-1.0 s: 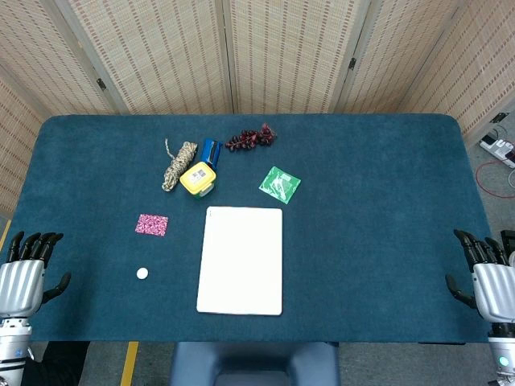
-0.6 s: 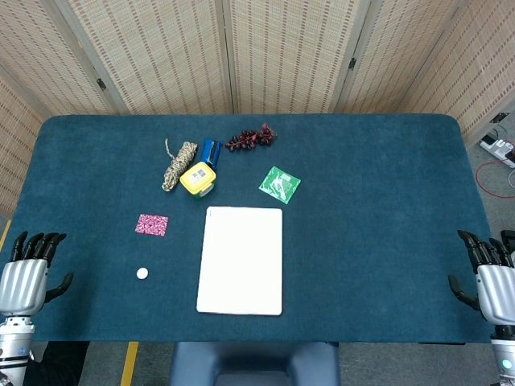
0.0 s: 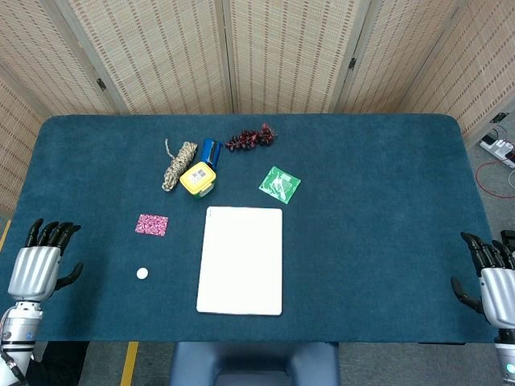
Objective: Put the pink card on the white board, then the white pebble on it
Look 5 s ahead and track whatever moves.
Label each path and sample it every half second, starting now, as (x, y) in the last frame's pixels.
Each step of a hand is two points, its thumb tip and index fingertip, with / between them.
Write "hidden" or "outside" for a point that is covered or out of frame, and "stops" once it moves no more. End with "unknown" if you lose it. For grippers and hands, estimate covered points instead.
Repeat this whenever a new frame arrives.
pink patterned card: (152, 224) (152, 224) (152, 224) (152, 224) (152, 224) (152, 225) (154, 225) (187, 236) (222, 256) (229, 261) (229, 261)
left robot hand: (81, 264)/(80, 227) (117, 242)/(126, 209) (134, 234)/(143, 205) (140, 236)/(150, 207) (143, 237)/(153, 211) (144, 237)/(153, 213) (146, 236)/(154, 213) (175, 245)/(188, 219) (211, 262)/(229, 240) (209, 265)/(229, 241) (171, 264)/(188, 238)
right robot hand: (453, 279)/(461, 233) (452, 277)/(460, 232) (455, 277)/(463, 232) (456, 277)/(465, 232) (459, 278)/(468, 232) (459, 278)/(469, 232) (459, 278)/(469, 232) (461, 279)/(470, 233) (465, 281)/(476, 235) (465, 280)/(474, 234) (459, 278)/(468, 232)

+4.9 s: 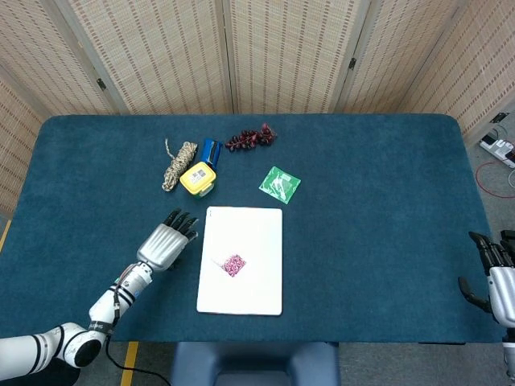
white round pebble: (142, 273) (142, 273) (142, 273) (142, 273) (142, 273) (142, 272) (160, 265) (204, 261) (225, 260) (229, 259) (232, 258)
left robot hand: (178, 261)/(197, 235) (142, 274)/(153, 251) (138, 281)/(146, 260) (138, 280)/(145, 258) (140, 279)/(147, 261) (140, 279)/(147, 262) (157, 272)/(165, 255) (201, 267)/(212, 251) (219, 264)/(232, 247) (216, 258)/(231, 234) (182, 256)/(193, 226)
right robot hand: (460, 278)/(469, 232) (454, 277)/(462, 231) (449, 274)/(456, 229) (450, 275)/(457, 228) (450, 275)/(457, 229) (449, 275)/(456, 229) (450, 276)/(457, 230) (457, 278)/(466, 231) (462, 279)/(472, 232) (464, 280)/(474, 233) (458, 278)/(467, 232)

